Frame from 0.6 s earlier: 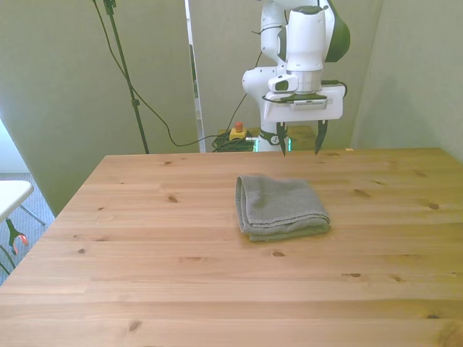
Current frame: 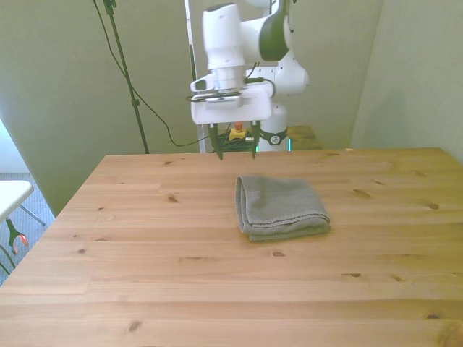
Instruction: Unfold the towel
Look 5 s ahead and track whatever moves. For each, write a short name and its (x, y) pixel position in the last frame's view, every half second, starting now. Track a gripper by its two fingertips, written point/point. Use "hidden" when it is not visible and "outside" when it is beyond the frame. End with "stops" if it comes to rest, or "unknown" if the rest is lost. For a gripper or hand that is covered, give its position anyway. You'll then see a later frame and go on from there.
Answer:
gray towel: (281, 207) (281, 207) (281, 207) (281, 207) (283, 207) (286, 206) (297, 202) (314, 195) (318, 197) (319, 200) (320, 203)
gripper: (220, 157)/(249, 156) (209, 185)/(237, 178) (230, 187)/(257, 174) (239, 194)/(265, 179) (245, 189)/(260, 180) (262, 170)/(266, 167) (300, 148)/(300, 148) (333, 141)/(333, 141) (344, 137)/(344, 137) (333, 146)/(336, 139) (296, 182)/(315, 171)

